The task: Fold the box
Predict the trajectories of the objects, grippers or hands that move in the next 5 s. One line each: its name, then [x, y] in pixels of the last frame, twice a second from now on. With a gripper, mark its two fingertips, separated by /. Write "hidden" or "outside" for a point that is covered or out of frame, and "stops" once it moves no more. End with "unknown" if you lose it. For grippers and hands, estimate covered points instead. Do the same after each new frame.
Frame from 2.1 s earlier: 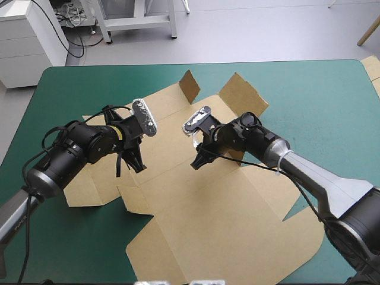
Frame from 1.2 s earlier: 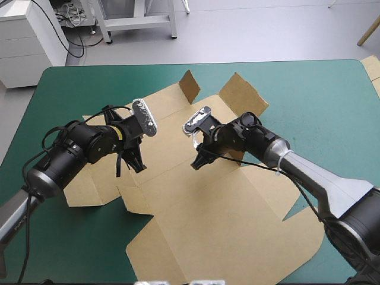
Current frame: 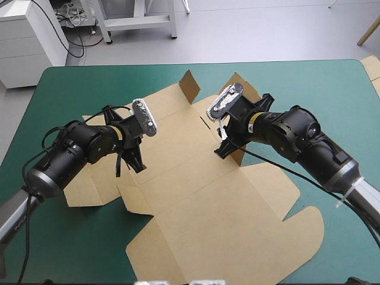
left gripper: [134, 151]/[137, 156] [134, 151]/[137, 156] [134, 151]/[137, 156] [134, 151]/[137, 156] [135, 151]/[137, 156] [137, 151]/[140, 155] [139, 149]/[141, 153] [139, 142]/[141, 146] [137, 134]/[139, 138] stops
right gripper: [227, 140]/[234, 131] [234, 139]/[248, 125] [239, 143]/[251, 131] [234, 148]/[245, 136] [226, 148]/[238, 138] [228, 153]/[238, 145] [231, 150]/[234, 147] [232, 144]/[234, 142] [228, 129]/[229, 126] [215, 130]/[216, 127] [205, 133]/[205, 130]

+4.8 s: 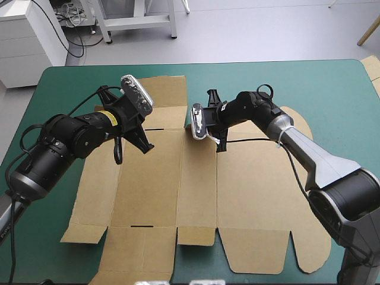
left gripper: [137, 133]/[139, 137] [137, 133]/[139, 137] [137, 133]/[139, 137] [137, 132]/[139, 137] [137, 132]/[139, 137] [135, 132]/[137, 136] [114, 129]/[113, 133] [70, 129]/[69, 134] [40, 134]/[38, 139] [46, 153]/[38, 161] [64, 178]/[47, 192]
right gripper: [206, 131]/[206, 128] [203, 135]/[203, 132] [202, 137]/[202, 130] [202, 136]/[202, 123] [205, 120]/[214, 103] [237, 112]/[249, 98] [253, 112]/[267, 100] [260, 114]/[274, 101] [260, 113]/[274, 99] stops

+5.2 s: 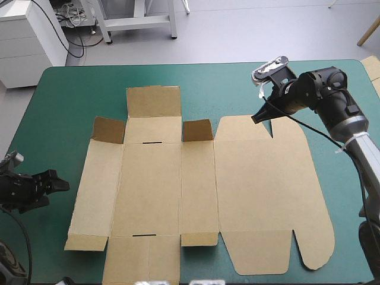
brown cardboard box: [196, 190] [196, 190] [196, 190] [196, 190] [197, 190] [199, 190] [200, 189] [199, 185] [198, 183] [199, 178] [202, 173]
left gripper: [69, 186]/[49, 202] [82, 199]/[60, 212] [89, 201]/[69, 213] [103, 199]/[90, 205] [112, 202]/[107, 204] [112, 205]/[108, 207] [111, 206]/[108, 208] [110, 196]/[107, 199] [110, 191]/[107, 194] [112, 156]/[110, 157] [120, 133]/[117, 132]
right gripper: [260, 110]/[274, 97] [260, 110]/[274, 97] [260, 110]/[274, 97] [260, 110]/[274, 97] [260, 110]/[274, 97] [260, 111]/[274, 97] [260, 112]/[274, 98] [260, 112]/[274, 98] [260, 112]/[274, 98] [267, 109]/[282, 96] [275, 107]/[291, 96]

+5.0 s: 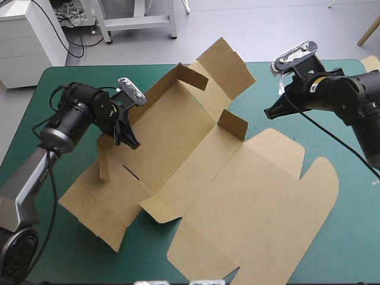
brown cardboard box: [202, 173] [199, 170] [203, 180] [200, 187] [197, 190] [197, 189] [198, 189] [198, 189] [197, 189] [195, 190] [192, 191]
left gripper: [120, 133]/[118, 132] [145, 117]/[144, 114] [166, 123]/[165, 120] [163, 132]/[163, 130] [166, 135]/[166, 132] stops
right gripper: [275, 107]/[291, 96] [285, 105]/[301, 93] [289, 102]/[305, 90] [289, 102]/[305, 90] [286, 101]/[302, 90] [289, 93]/[307, 86] [288, 86]/[310, 83] [273, 89]/[302, 85] [267, 108]/[296, 104] [264, 123]/[283, 127] [262, 136]/[269, 149]

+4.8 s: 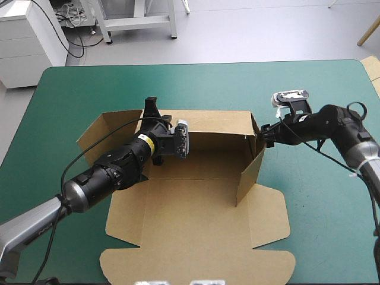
brown cardboard box: [192, 191] [192, 191] [191, 191] [191, 191] [191, 191] [191, 191] [191, 192] [190, 194] [194, 198] [197, 202] [201, 204]
left gripper: [166, 133]/[166, 130] [166, 133]/[166, 130] [166, 133]/[166, 130] [166, 133]/[166, 130] [166, 133]/[166, 130] [166, 134]/[166, 130] [169, 141]/[170, 123] [172, 153]/[173, 107] [161, 149]/[156, 109] [150, 145]/[139, 111] [128, 133]/[114, 112]
right gripper: [261, 132]/[268, 144] [261, 142]/[270, 156] [252, 156]/[268, 167] [242, 159]/[261, 172] [234, 157]/[250, 169] [243, 149]/[253, 155] [245, 148]/[250, 150] stops

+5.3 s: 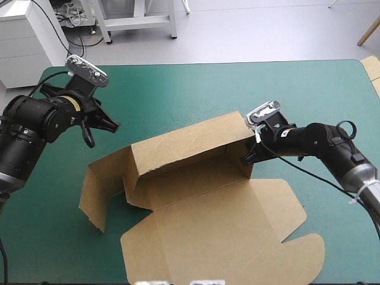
brown cardboard box: [202, 204] [227, 197] [226, 196] [225, 183] [220, 174] [218, 173] [218, 173] [218, 173] [218, 173] [230, 161] [244, 147]
left gripper: [108, 121]/[94, 110] [107, 120]/[91, 109] [107, 118]/[91, 108] [107, 118]/[91, 107] [107, 118]/[91, 107] [106, 118]/[90, 108] [102, 118]/[85, 110] [96, 118]/[76, 114] [93, 119]/[74, 115] [95, 121]/[75, 116] [96, 124]/[77, 118]
right gripper: [245, 145]/[250, 147] [265, 137]/[270, 138] [269, 136]/[274, 137] [263, 117]/[268, 117] [253, 112]/[265, 109] [257, 99]/[276, 94] [256, 100]/[276, 93] [247, 112]/[267, 106] [252, 116]/[260, 114] [271, 103]/[276, 102] [291, 87]/[297, 86]

